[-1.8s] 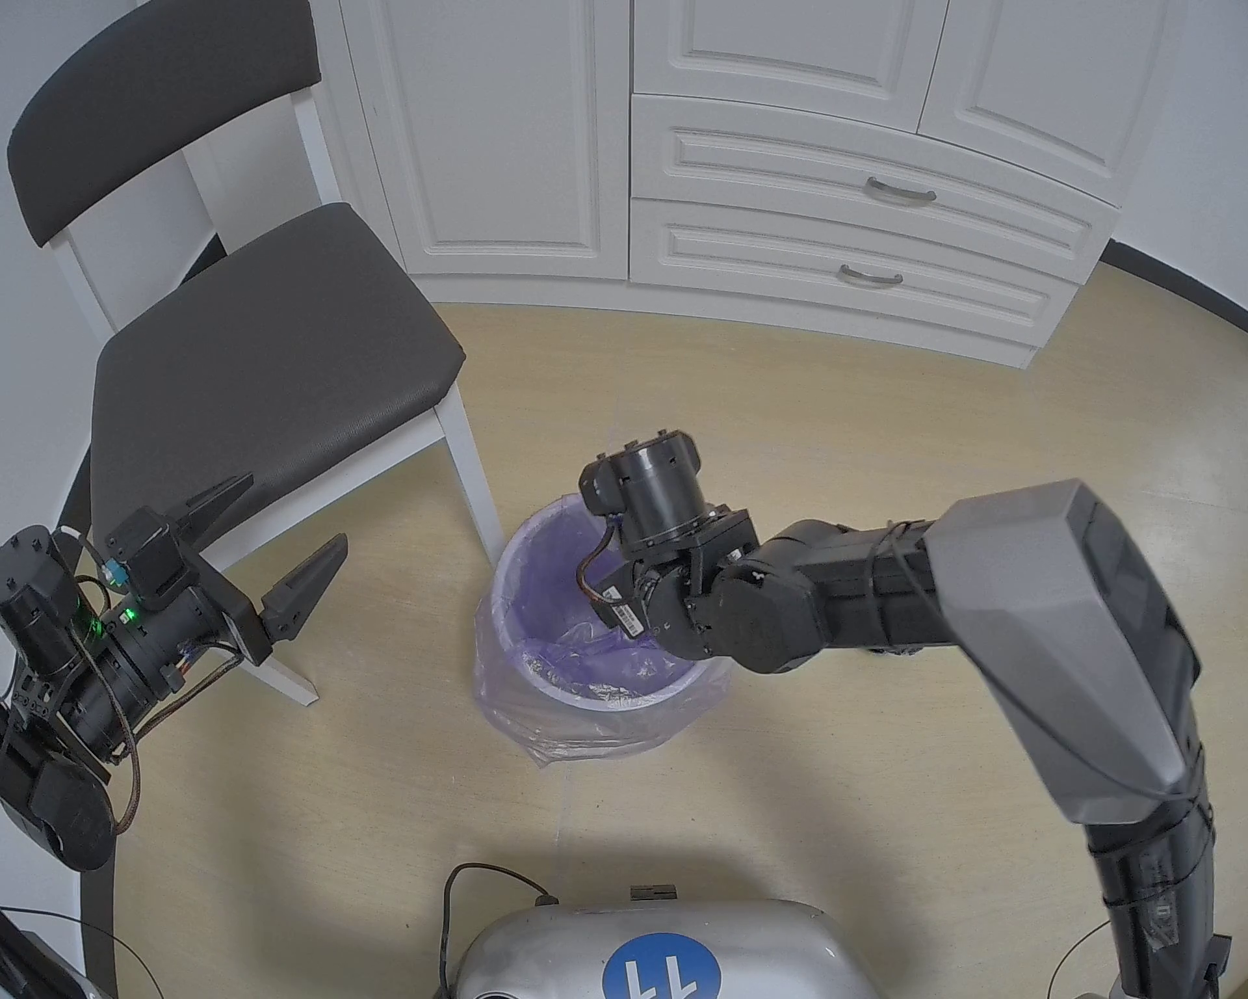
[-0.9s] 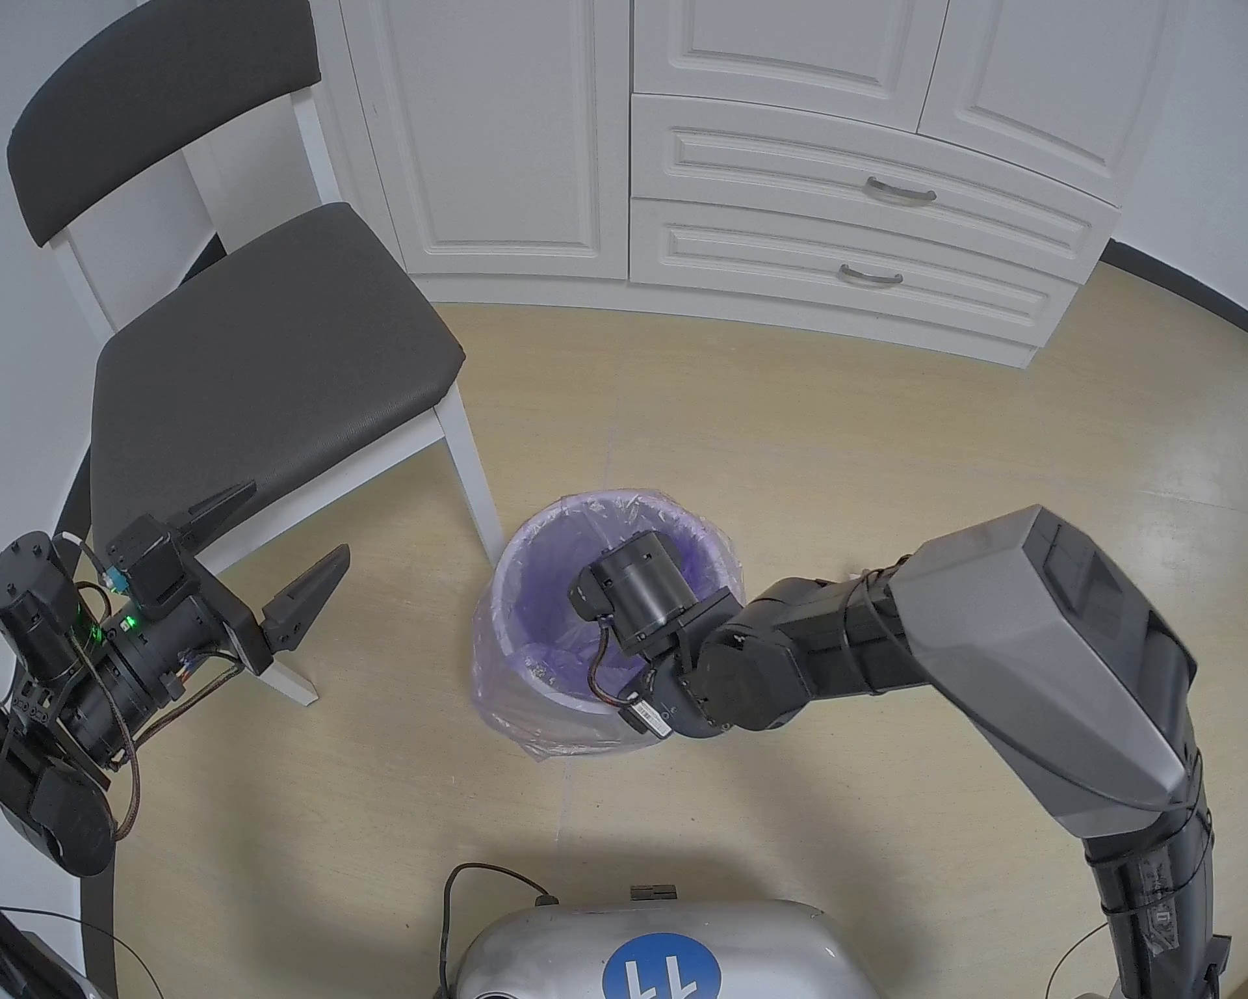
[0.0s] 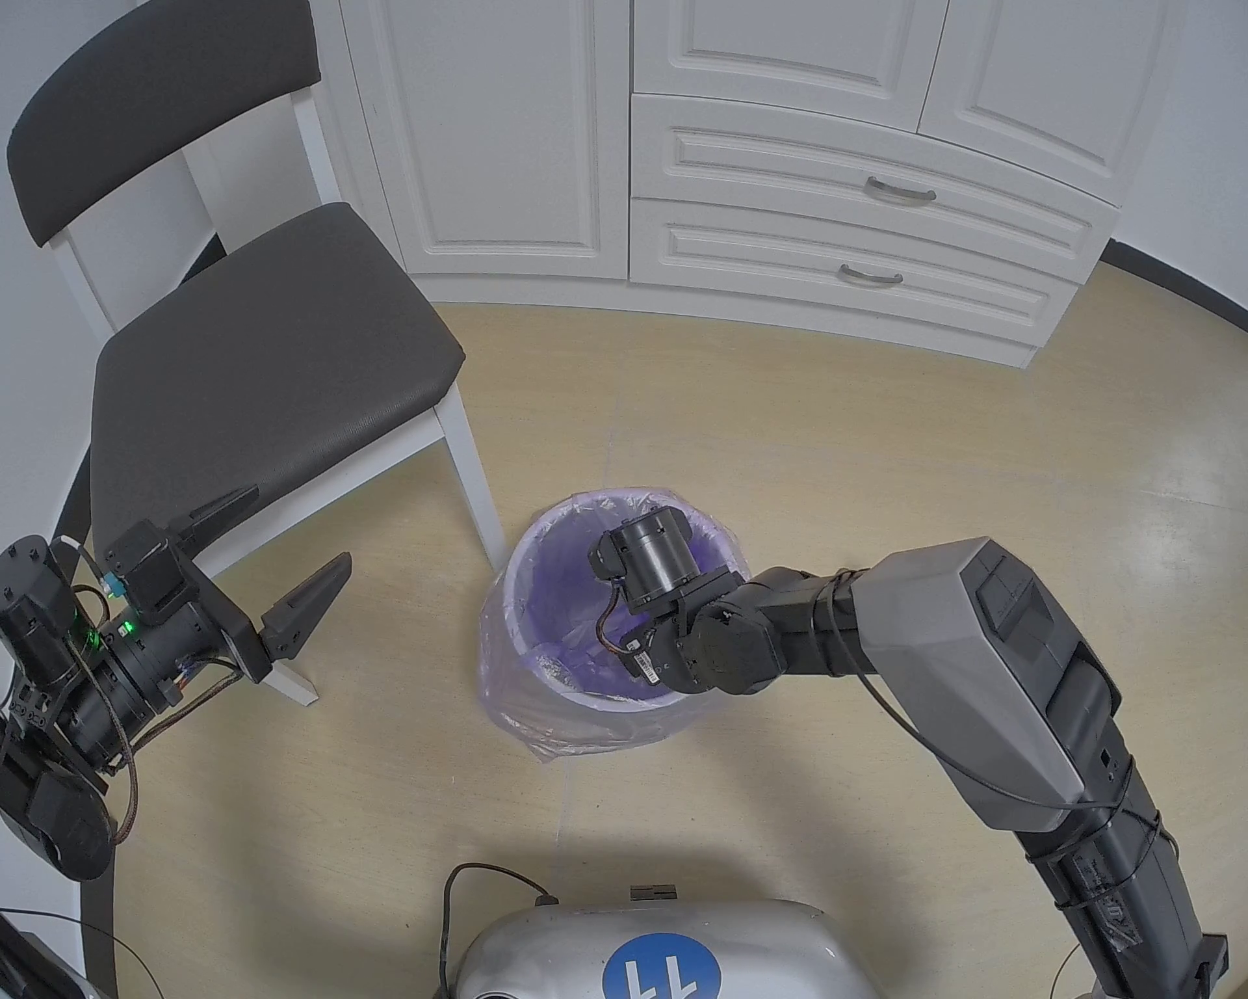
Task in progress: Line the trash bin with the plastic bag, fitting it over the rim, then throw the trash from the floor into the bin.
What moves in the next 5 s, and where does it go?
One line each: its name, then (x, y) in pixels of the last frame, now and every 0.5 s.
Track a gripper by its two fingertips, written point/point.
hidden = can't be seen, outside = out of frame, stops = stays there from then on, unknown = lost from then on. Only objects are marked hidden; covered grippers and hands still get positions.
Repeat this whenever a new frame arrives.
robot's left gripper: (253, 494)/(343, 559) (253, 495)/(342, 561) (249, 492)/(339, 559) (290, 544)/(375, 607) (344, 629)/(423, 672) (416, 640)/(486, 671) (454, 608)/(519, 633) (466, 613)/(528, 636) (452, 625)/(515, 648) (447, 622)/(511, 647) (422, 659)/(489, 691)
robot's right gripper: (646, 642)/(723, 588) (642, 663)/(718, 599) (669, 656)/(745, 591) (692, 649)/(779, 586) (750, 563)/(851, 538) (803, 599)/(893, 586) (817, 616)/(902, 605) (805, 625)/(888, 616) (726, 655)/(807, 656) (709, 686)/(787, 686) (740, 693)/(821, 680)

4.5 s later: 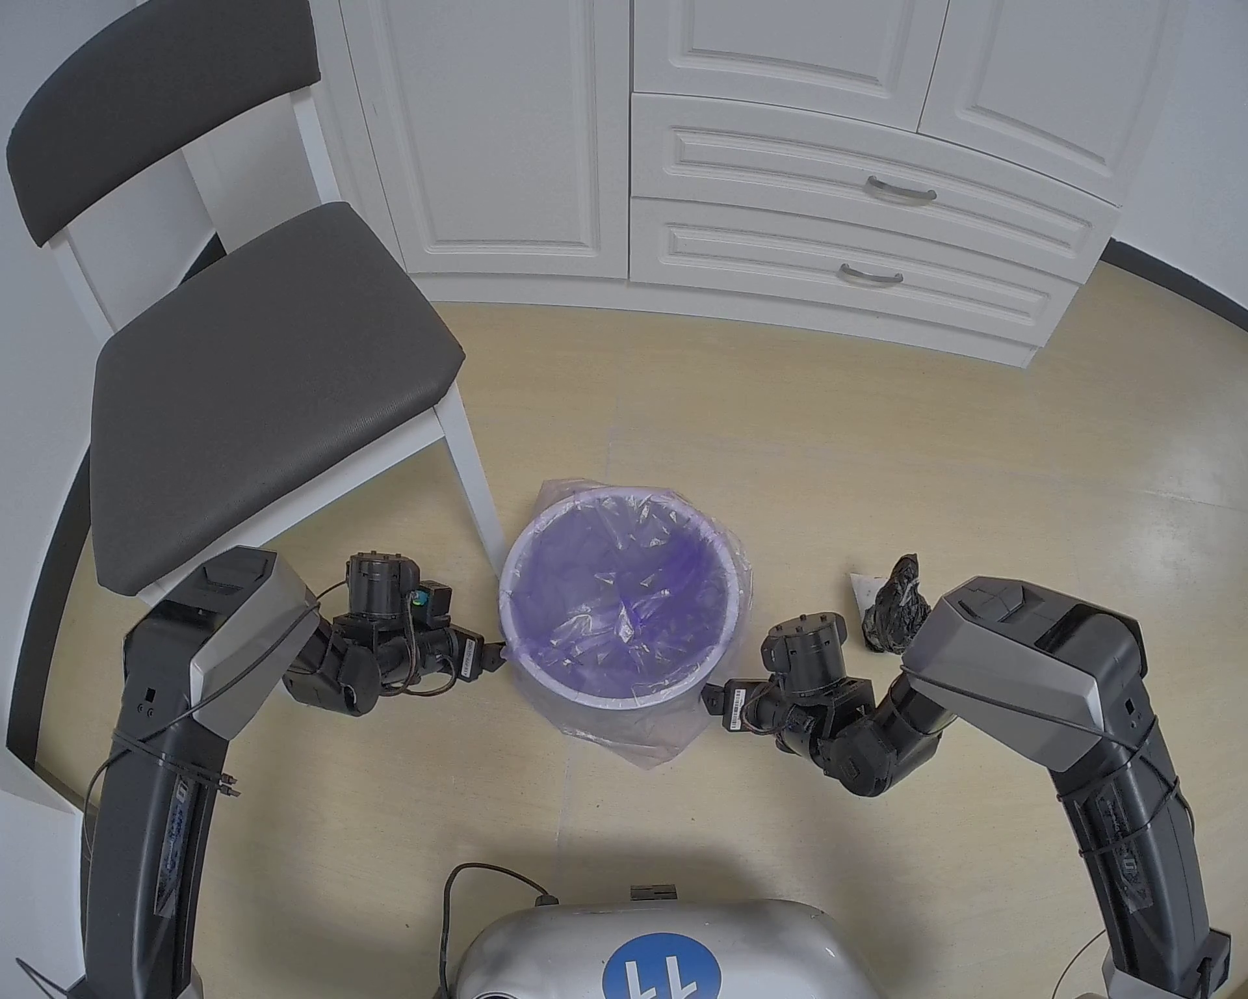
robot's left gripper: (447, 622)/(511, 647) (422, 659)/(489, 691) (372, 705)/(449, 755) (292, 669)/(385, 734) (145, 551)/(237, 606) (17, 474)/(98, 493) (2, 454)/(86, 465) (23, 471)/(114, 483) (28, 451)/(119, 459) (52, 461)/(147, 476) (61, 469)/(157, 487)
robot's right gripper: (709, 686)/(787, 686) (740, 693)/(821, 680) (803, 647)/(890, 625) (926, 588)/(1016, 559) (1035, 501)/(1125, 479) (1059, 517)/(1138, 519) (1064, 541)/(1113, 542) (1033, 613)/(1098, 593) (968, 580)/(1033, 580) (905, 598)/(969, 610) (882, 572)/(941, 599)

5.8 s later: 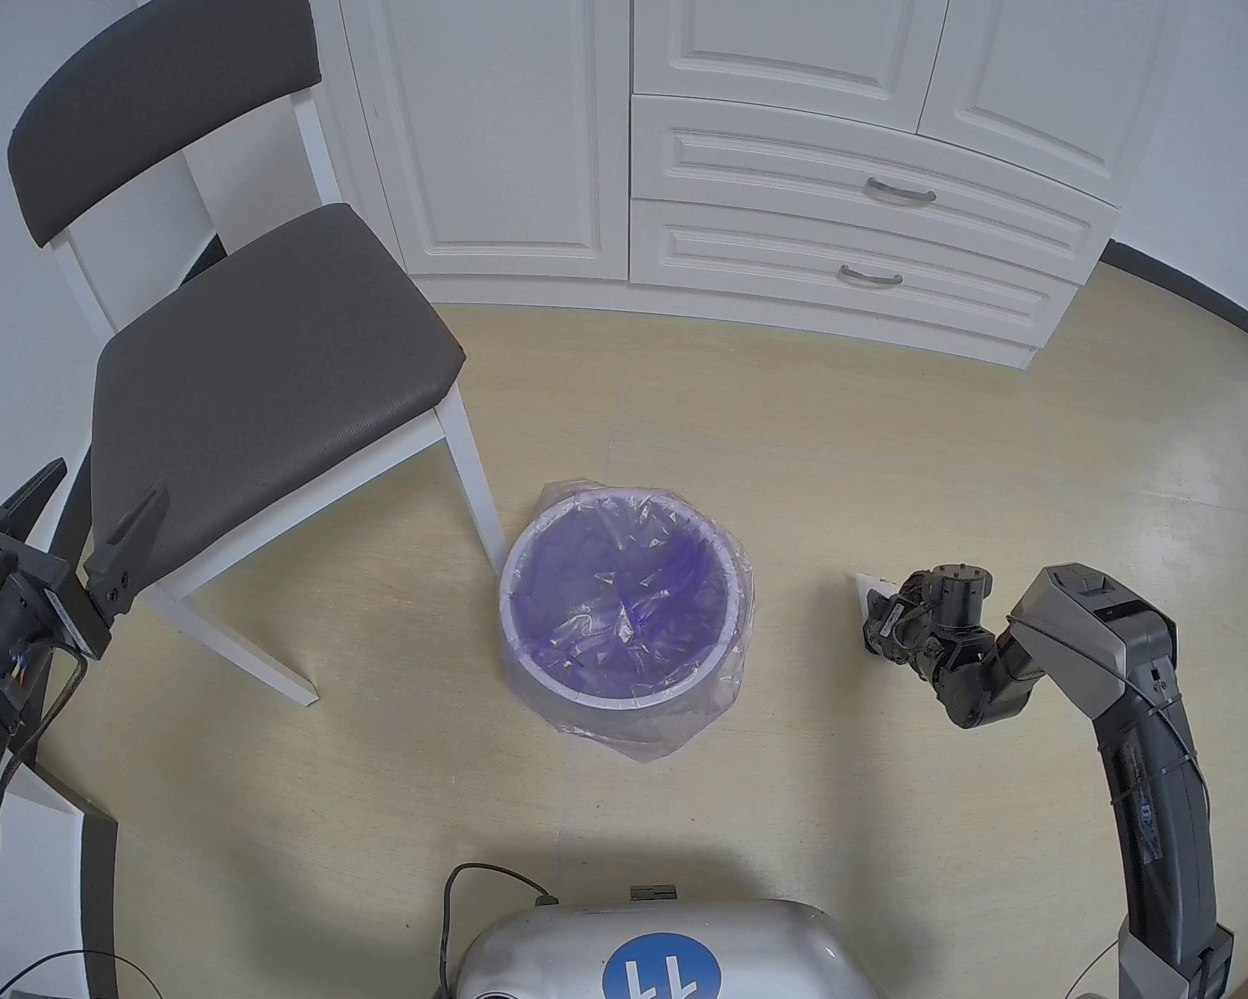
crumpled black and white trash: (899, 615) (897, 614) (898, 614) (917, 612) (921, 608) (834, 620) (710, 585) (640, 585) (623, 600) (627, 613) (648, 618)
robot's left gripper: (62, 470)/(158, 489) (52, 459)/(150, 483) (49, 458)/(147, 483) (44, 456)/(141, 481) (38, 452)/(134, 479) (36, 450)/(134, 480) (34, 447)/(131, 478) (32, 442)/(129, 471) (32, 439)/(130, 473) (23, 435)/(120, 469) (22, 435)/(119, 470)
robot's right gripper: (875, 594)/(933, 621) (869, 603)/(925, 629) (894, 623)/(899, 625) (919, 617)/(925, 618) (951, 610)/(958, 607) (860, 669)/(869, 663) (709, 596)/(719, 599) (646, 567)/(656, 572) (635, 613)/(643, 617) (626, 616)/(635, 619) (691, 660)/(700, 662)

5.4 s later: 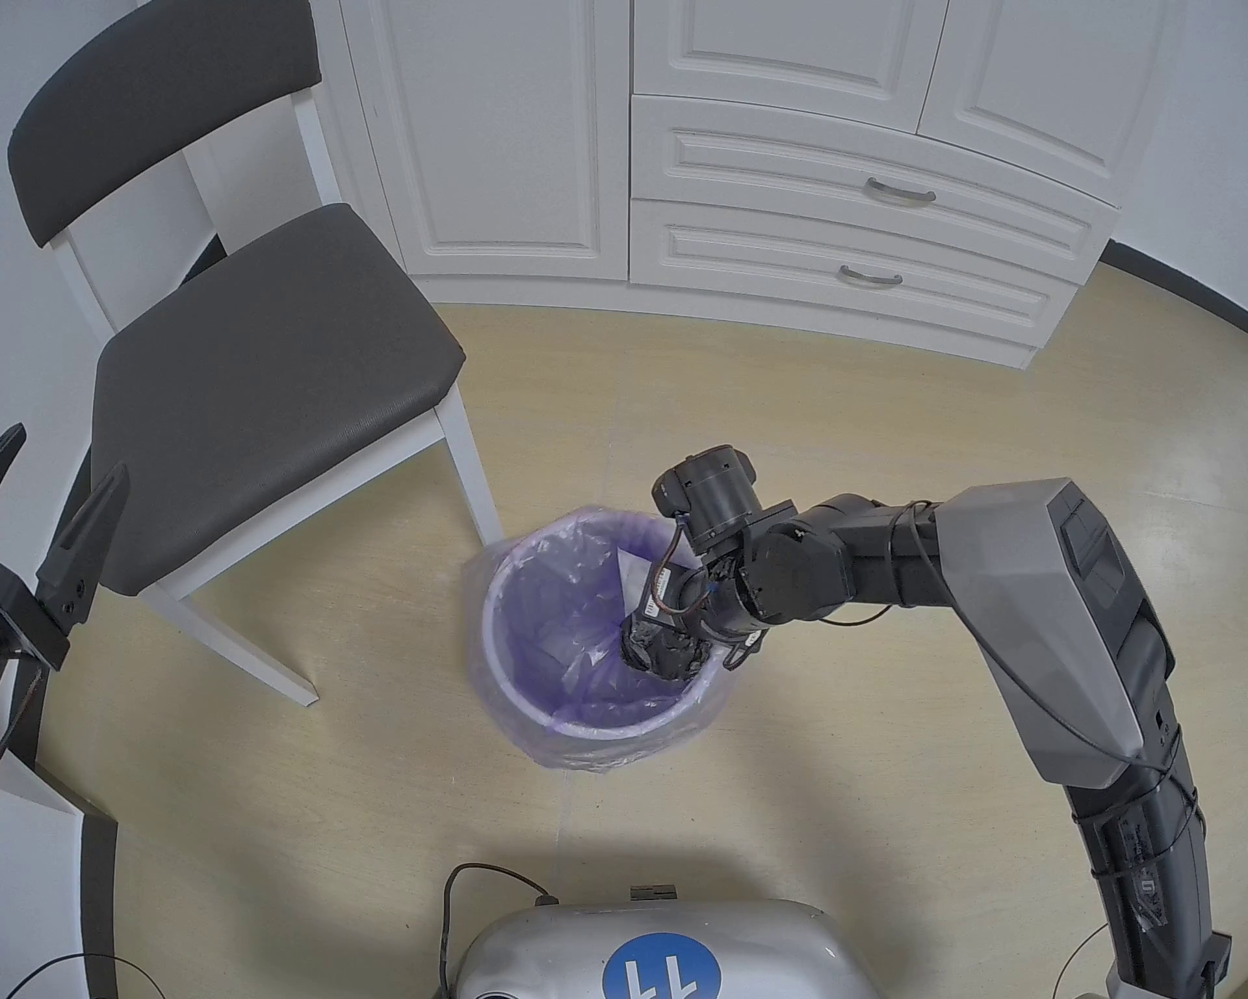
crumpled black and white trash: (665, 622) (627, 656) (617, 682) (618, 683) (615, 674) (612, 669) (614, 668) (624, 676) stops
robot's right gripper: (672, 617)/(680, 619) (613, 647)/(621, 650) (617, 681)/(625, 683) (620, 694)/(628, 696) (604, 645)/(612, 648) (612, 664)/(620, 667) (608, 661)/(616, 664) (570, 643)/(657, 675) (573, 617)/(660, 652) (575, 606)/(673, 632) (573, 653)/(681, 655)

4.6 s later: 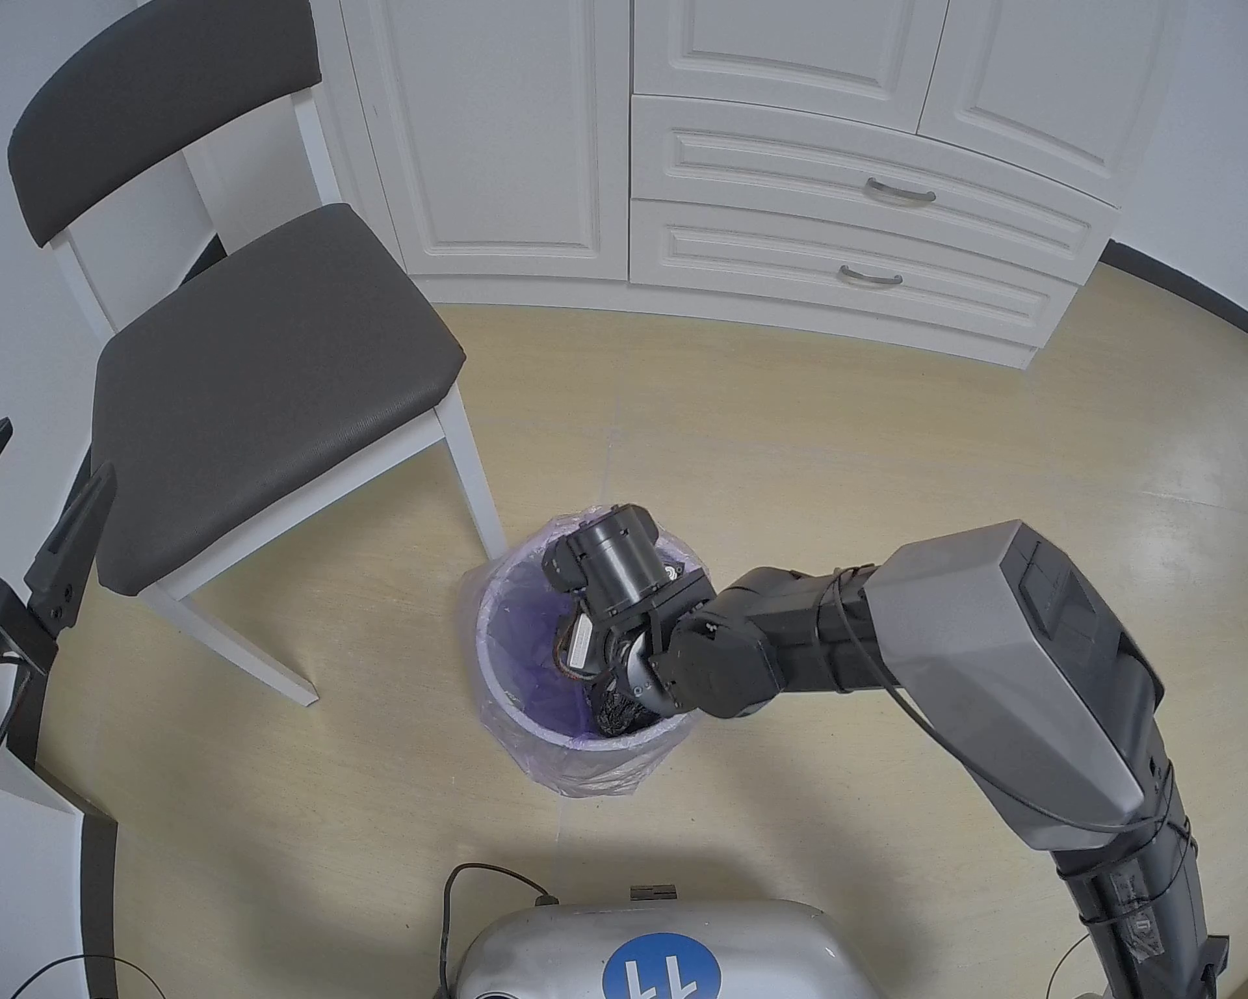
robot's left gripper: (8, 430)/(106, 470) (4, 428)/(101, 467) (13, 440)/(112, 482) (103, 525)/(209, 578) (152, 563)/(253, 597) (176, 579)/(276, 603) (197, 582)/(300, 607) (210, 486)/(325, 514) (127, 437)/(243, 453) (17, 408)/(115, 411) outside
robot's right gripper: (574, 628)/(676, 648) (568, 640)/(676, 638) (656, 600)/(756, 549) (882, 541)/(973, 494) (966, 571)/(1055, 542) (980, 615)/(1065, 606) (955, 696)/(1039, 696) (977, 583)/(1065, 570) (1123, 501)/(1201, 508) outside outside

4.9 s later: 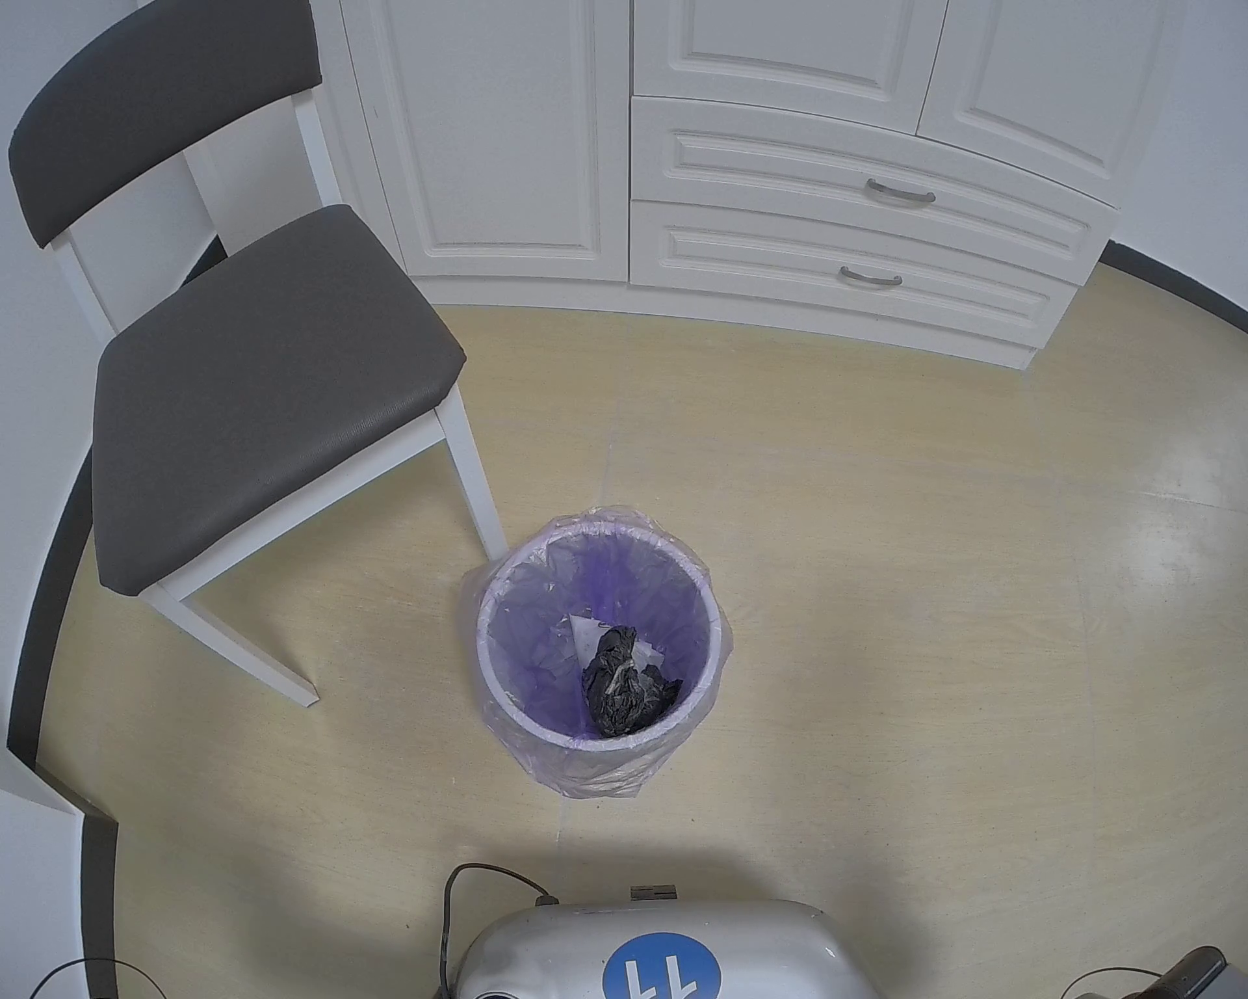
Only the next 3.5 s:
robot's left gripper: outside outside outside outside (35, 825)/(123, 865) (55, 839)/(145, 884) stops
robot's right gripper: outside outside outside outside outside outside (1189, 821)/outside (1162, 850)/(1227, 807)

